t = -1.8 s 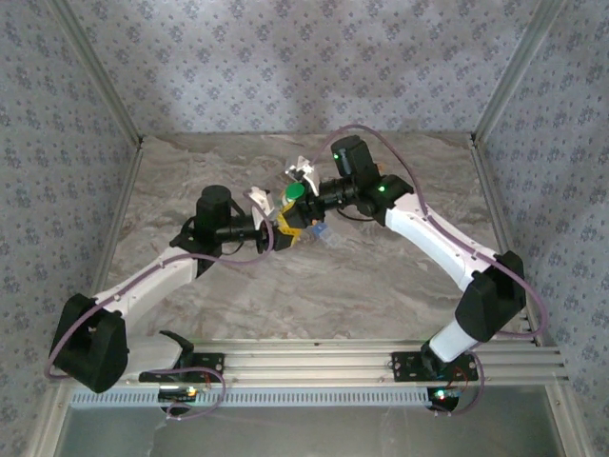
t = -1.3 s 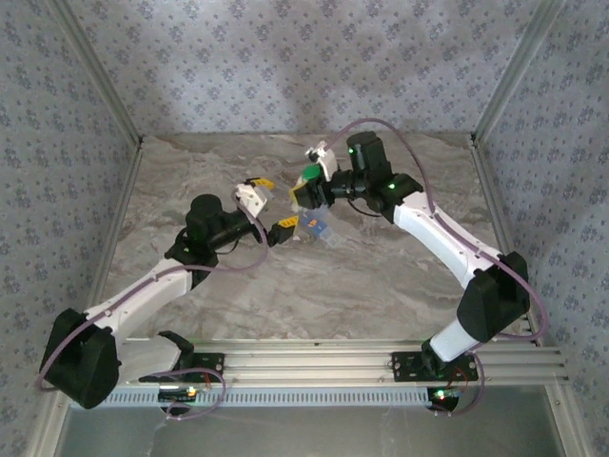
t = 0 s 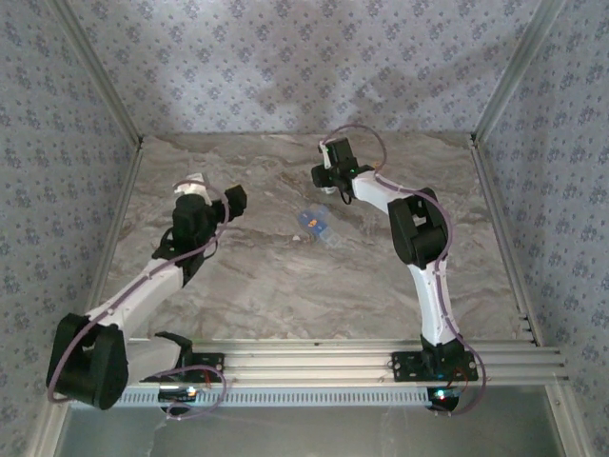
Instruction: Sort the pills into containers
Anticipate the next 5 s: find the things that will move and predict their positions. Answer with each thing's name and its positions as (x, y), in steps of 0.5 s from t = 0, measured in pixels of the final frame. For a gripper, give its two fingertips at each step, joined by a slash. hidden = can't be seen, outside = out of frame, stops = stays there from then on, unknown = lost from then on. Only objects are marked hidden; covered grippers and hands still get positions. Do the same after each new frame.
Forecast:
robot's left gripper: (206, 196)/(237, 187) (243, 175)/(269, 167) (300, 163)/(317, 157) (313, 170)/(326, 165) (314, 173)/(327, 168) (312, 193)/(322, 189) (311, 177)/(321, 172) (320, 172)/(329, 167) (322, 174)/(327, 171) (322, 174)/(326, 172) (320, 162)/(325, 160)
robot's right gripper: (319, 174)/(333, 170) (321, 164)/(342, 162) (339, 149)/(353, 150) (333, 159)/(343, 161) (332, 163)/(342, 164) (332, 164)/(340, 166) (332, 165)/(340, 166) (332, 166)/(340, 168) (332, 167)/(340, 169) (333, 169)/(340, 171) (337, 161)/(344, 165)

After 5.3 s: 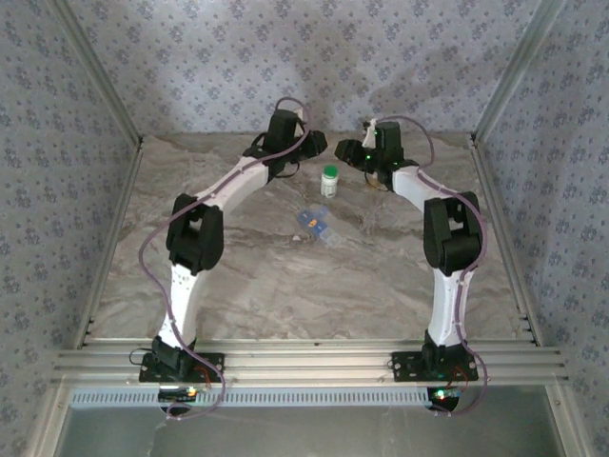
robot's left gripper: (318, 144)/(324, 142) (272, 183)/(280, 181) (277, 221)/(284, 219) (288, 223)/(295, 221) (289, 225)/(295, 223) (289, 225)/(295, 223) (286, 222)/(292, 220) (280, 218)/(286, 216) (277, 219)/(284, 217) (277, 221)/(283, 218) (276, 215)/(282, 213)
robot's right gripper: (336, 149)/(344, 153) (342, 182)/(349, 183) (341, 205)/(343, 205) (331, 204)/(332, 205) (322, 206)/(323, 206) (309, 207)/(310, 207) (305, 218)/(306, 218) (304, 201)/(305, 201) (309, 197)/(309, 197) (310, 210)/(311, 210) (309, 209)/(309, 209)

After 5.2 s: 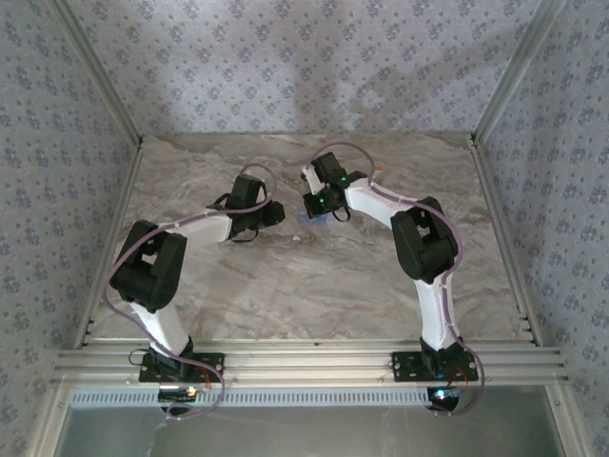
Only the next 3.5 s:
robot's left gripper: (275, 215)/(282, 213) (274, 216)/(280, 214) (216, 204)/(249, 203) (161, 235)/(194, 227) (173, 222)/(205, 219) stops
robot's right gripper: (310, 209)/(310, 209) (312, 213)/(312, 213) (330, 199)/(358, 189) (398, 228)/(433, 226) (414, 216)/(448, 220) (406, 219)/(439, 221) stops

